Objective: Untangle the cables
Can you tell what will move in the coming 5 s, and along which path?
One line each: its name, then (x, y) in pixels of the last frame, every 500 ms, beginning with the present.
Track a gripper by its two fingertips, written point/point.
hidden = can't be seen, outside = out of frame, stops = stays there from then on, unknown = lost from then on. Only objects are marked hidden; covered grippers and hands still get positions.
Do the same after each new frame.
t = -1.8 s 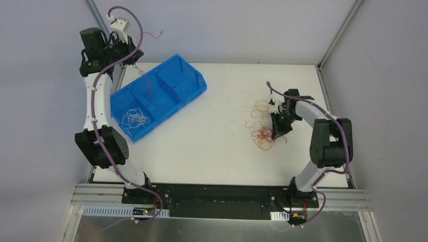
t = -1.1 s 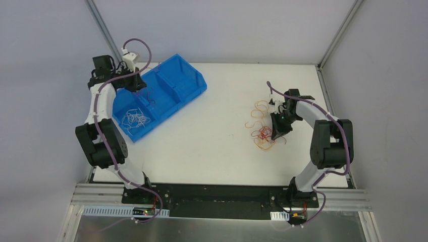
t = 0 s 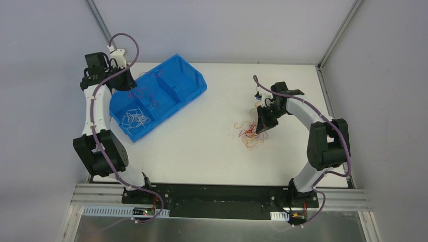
red cable: (146, 92) (151, 102) (158, 100) (159, 100) (159, 101) (158, 102) (158, 102) (158, 102) (158, 102) (158, 102) hidden
yellow cable: (251, 125) (251, 125) (251, 125) (249, 129) (246, 135) (246, 134) (247, 128) (239, 102) (236, 90) (235, 84) (249, 79)
yellow cable: (251, 138) (251, 138) (251, 138) (243, 139) (233, 140) (229, 140) (229, 140) (229, 140) (229, 140) (229, 140) (241, 128)
red cable: (252, 133) (252, 133) (252, 134) (242, 135) (231, 137) (226, 138) (226, 138) (226, 138) (226, 138) (225, 138) (239, 126)
robot's left gripper: (136, 84)/(137, 84) (149, 94)/(150, 93) (162, 90)/(163, 89) (159, 88)/(161, 87) (151, 81)/(167, 75) (193, 96)/(207, 100) (191, 94)/(205, 98) (197, 72)/(208, 85) (226, 92)/(230, 109) (240, 112)/(243, 124) (257, 103)/(257, 104)
robot's right gripper: (257, 132)/(257, 132) (257, 132)/(257, 132) (257, 134)/(258, 134) (257, 134)/(258, 134) (236, 132)/(241, 131) (256, 111)/(270, 111) (259, 111)/(259, 111) (249, 66)/(249, 66) (235, 58)/(235, 58) (238, 46)/(238, 46) (253, 45)/(253, 45)

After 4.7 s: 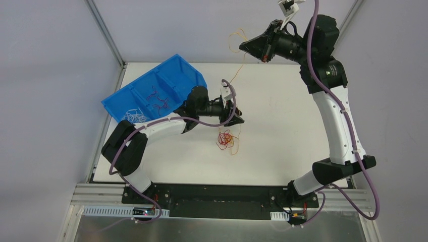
yellow cable: (235, 82) (258, 78) (244, 112) (237, 104) (230, 105) (218, 101) (201, 89) (185, 78) (183, 71) (183, 77) (183, 79)
yellow cable: (229, 140) (250, 119) (264, 147) (229, 134) (217, 132) (217, 133) (218, 134) stops
red cable: (225, 138) (248, 118) (268, 146) (229, 135) (216, 131) stops
robot's left gripper: (243, 114)/(245, 120) (268, 72)/(268, 73) (238, 134)/(238, 134) (236, 95)/(236, 95) (226, 105)/(226, 105) (218, 60)/(219, 60) (215, 57)/(215, 57) (199, 39)/(200, 39) (185, 41)/(185, 41) (188, 50)/(189, 50) (174, 65)/(186, 64)
robot's right gripper: (241, 45)/(241, 45) (258, 59)/(259, 59) (252, 83)/(252, 83) (247, 94)/(247, 94) (241, 105)/(242, 105) (242, 117)/(252, 114) (221, 113)/(232, 105) (229, 109)/(241, 101) (233, 111)/(245, 104) (236, 112)/(247, 106) (234, 118)/(243, 114)

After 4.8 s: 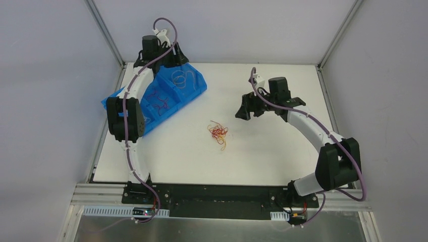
yellow cable: (219, 136) (219, 136) (216, 138) (214, 139) (212, 142) (212, 140) (213, 138) (216, 138) (222, 126) (192, 68) (182, 57)
red cable: (218, 132) (218, 132) (215, 135) (215, 136) (214, 138) (212, 133) (212, 131) (216, 133) (230, 131) (257, 124) (259, 122)
robot's left gripper: (179, 61)/(188, 60) (173, 76)/(188, 77) (180, 107)/(193, 108) (203, 122)/(210, 128) (184, 115)/(194, 115) (190, 121)/(199, 124) (203, 135)/(208, 144) (209, 147)/(213, 154) (213, 129)/(214, 130) (191, 70)/(191, 70) (183, 48)/(184, 48)
robot's right gripper: (236, 115)/(246, 110) (221, 129)/(230, 124) (225, 137)/(225, 137) (226, 132)/(229, 130) (216, 136)/(223, 130) (217, 133)/(217, 133) (215, 131)/(215, 130) (218, 133)/(218, 133) (237, 130)/(237, 130) (265, 126)/(265, 126) (265, 125)/(265, 125)

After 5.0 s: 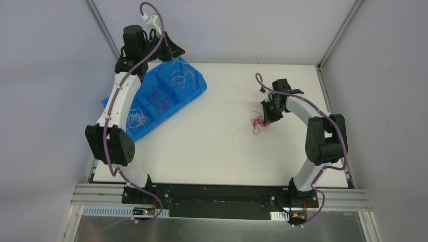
yellow cable: (181, 56) (181, 69) (180, 80) stops
red cable: (259, 122) (241, 120) (223, 120) (221, 127) (207, 116) (204, 100) (207, 93) (207, 94) (207, 97) (212, 102) (222, 108)
robot's left gripper: (183, 50)/(184, 50) (181, 75)/(192, 73) (209, 104)/(213, 121) (217, 128)/(217, 128) (188, 120)/(188, 120) (160, 87)/(161, 87) (138, 74)/(138, 74) (125, 71)/(125, 71) (112, 70)/(112, 70) (125, 67)/(126, 67) (198, 87)/(199, 87)
robot's right gripper: (265, 124)/(265, 124) (253, 117)/(253, 117) (231, 119)/(231, 119) (228, 123)/(229, 123) (244, 109)/(245, 109) (254, 111)/(255, 111) (275, 111)/(276, 111) (290, 118)/(290, 118) (306, 124)/(306, 124) (302, 125)/(302, 125) (251, 102)/(251, 102)

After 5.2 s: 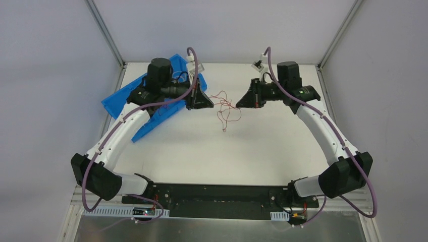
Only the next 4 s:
red cable: (226, 110) (222, 127) (220, 133) (218, 136) (220, 139) (186, 96) (156, 86) (152, 92) (156, 97)
robot's left gripper: (214, 103)/(214, 103) (220, 122)/(221, 125) (215, 124)/(216, 128) (215, 122)/(218, 136) (216, 134)/(217, 135) (181, 89)/(182, 89) (144, 76)/(145, 76) (142, 84)/(152, 89) (128, 83)/(147, 86)
robot's right gripper: (237, 105)/(237, 105) (229, 120)/(229, 120) (228, 128)/(228, 128) (223, 134)/(223, 134) (222, 130)/(222, 130) (235, 104)/(244, 105) (242, 104)/(252, 106) (244, 107)/(254, 109) (264, 103)/(277, 107)

